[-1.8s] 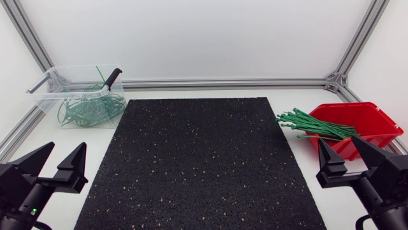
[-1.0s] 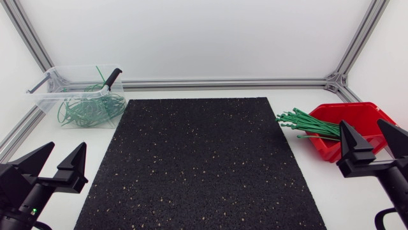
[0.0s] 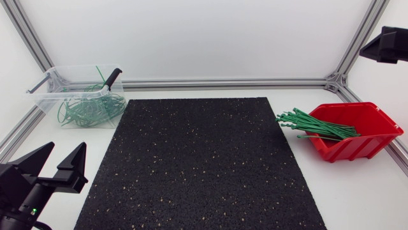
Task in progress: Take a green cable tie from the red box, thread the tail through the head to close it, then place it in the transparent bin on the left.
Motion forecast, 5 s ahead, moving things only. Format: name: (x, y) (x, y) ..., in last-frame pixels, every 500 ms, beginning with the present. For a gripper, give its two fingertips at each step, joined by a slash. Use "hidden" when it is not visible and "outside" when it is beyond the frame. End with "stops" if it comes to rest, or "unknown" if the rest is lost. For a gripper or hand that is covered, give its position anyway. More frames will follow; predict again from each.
green cable tie: (327, 138) (327, 138) (327, 138) (327, 138) (327, 138) (327, 138) (327, 138) (327, 138) (327, 138) (329, 137) (339, 128)
robot's right gripper: (356, 52)/(396, 55) (341, 64)/(364, 55) (351, 101)/(352, 77) (356, 126)/(346, 95) (336, 141)/(328, 116) (321, 146)/(315, 127) (309, 148)/(305, 135) (304, 145)/(301, 134) (303, 141)/(302, 137) (304, 138)/(304, 137) (313, 132)/(313, 132)

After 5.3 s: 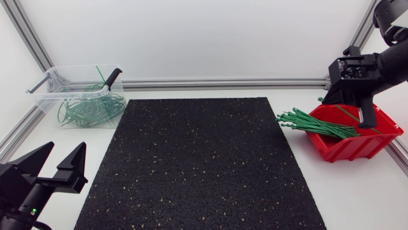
green cable tie: (351, 116) (329, 109) (297, 129) (265, 137) (239, 148) (223, 155) (214, 158) (205, 162) (203, 161) (203, 158) (204, 158)
robot's left gripper: (55, 143)/(89, 144) (58, 145)/(91, 147) (61, 132)/(92, 137) (102, 117)/(123, 125) (152, 107)/(163, 127) (176, 115)/(182, 137) (193, 118)/(197, 139) (201, 119)/(204, 136) (204, 113)/(206, 121) (204, 115)/(206, 120) (205, 118)/(206, 119)
robot's right gripper: (321, 106)/(321, 106) (300, 92)/(300, 92) (270, 88)/(270, 88) (238, 89)/(238, 89) (212, 101)/(212, 101) (204, 111)/(204, 111) (197, 109)/(197, 109) (189, 107)/(189, 107) stops

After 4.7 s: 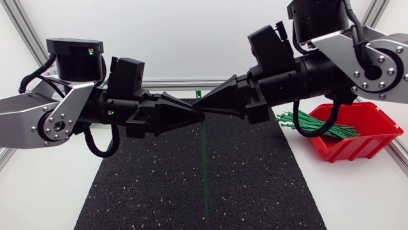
green cable tie: (203, 156) (205, 160) (198, 154) (195, 150) (195, 147) (194, 144) (194, 142) stops
robot's left gripper: (204, 116)/(205, 120) (205, 119)/(206, 120) (198, 115)/(198, 115) (193, 106)/(193, 106) (193, 106)/(193, 106) (193, 106)/(194, 107) (190, 96)/(191, 98) (187, 90)/(188, 92) stops
robot's right gripper: (190, 108)/(190, 108) (190, 108)/(191, 108) (198, 110)/(201, 105) (191, 120)/(195, 114) (185, 121)/(187, 118) (184, 121)/(185, 121) (185, 120)/(185, 120) (185, 119)/(185, 119) (184, 119)/(184, 119) (182, 121)/(182, 121) (181, 118)/(181, 118)

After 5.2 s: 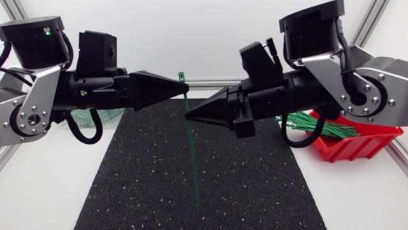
green cable tie: (191, 140) (191, 140) (190, 141) (189, 142) (183, 142) (173, 139) (165, 142) (162, 146) (158, 151) (154, 153) (152, 155)
robot's left gripper: (189, 89)/(190, 90) (189, 89)/(190, 90) (189, 89)/(189, 89) (191, 90)/(191, 90) (190, 93)/(190, 93) (183, 92)/(183, 92) (176, 92)/(176, 92) (172, 93)/(172, 93) (172, 94)/(172, 94) (170, 101)/(170, 101) (169, 109)/(169, 109)
robot's right gripper: (183, 117)/(183, 117) (183, 115)/(183, 115) (183, 115)/(183, 115) (180, 117)/(180, 117) (190, 125)/(194, 119) (213, 137)/(221, 121) (216, 134)/(224, 106) (190, 127)/(191, 90) (173, 135)/(164, 105) (161, 150)/(151, 133) (153, 178)/(140, 168)

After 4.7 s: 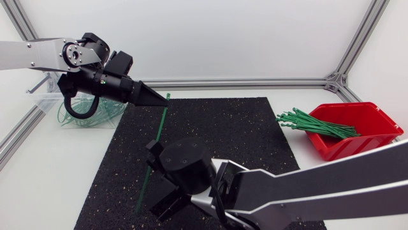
green cable tie: (153, 153) (152, 157) (150, 160) (149, 163) (146, 163) (147, 164) (154, 159) (161, 153) (172, 147) (185, 143) (191, 149)
robot's left gripper: (169, 105)/(169, 105) (169, 110)/(169, 110) (168, 114)/(168, 114) (167, 116)/(167, 116) (165, 116)/(165, 116) (164, 118)/(164, 118) (161, 113)/(161, 113) (161, 108)/(161, 108) (173, 107)/(173, 107) (182, 101)/(182, 101) (181, 99)/(181, 99)
robot's right gripper: (159, 165)/(148, 152) (151, 185)/(136, 177) (141, 196)/(130, 192) (136, 202)/(129, 200) (134, 210)/(127, 208) (131, 209)/(126, 208) (124, 202)/(124, 202) (151, 186)/(151, 186) (155, 190)/(155, 190) (177, 174)/(177, 174) (187, 197)/(187, 197)

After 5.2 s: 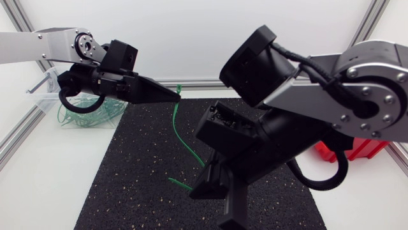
green cable tie: (191, 154) (190, 144) (191, 139) (193, 138) (194, 145) (195, 151) (196, 144) (197, 137) (191, 125) (189, 133) (192, 157)
robot's left gripper: (180, 101)/(180, 101) (181, 106)/(181, 106) (183, 118)/(183, 118) (188, 121)/(188, 121) (189, 123)/(189, 123) (190, 120)/(190, 120) (191, 117)/(191, 117) (187, 110)/(187, 110) (191, 105)/(191, 105) stops
robot's right gripper: (188, 199)/(188, 199) (194, 180)/(194, 180) (198, 163)/(198, 163) (202, 157)/(202, 157) (195, 162)/(195, 162) (182, 159)/(182, 159) (172, 147)/(172, 147) (174, 126)/(174, 126) (169, 109)/(178, 123) (162, 92)/(172, 109) (171, 89)/(180, 103)

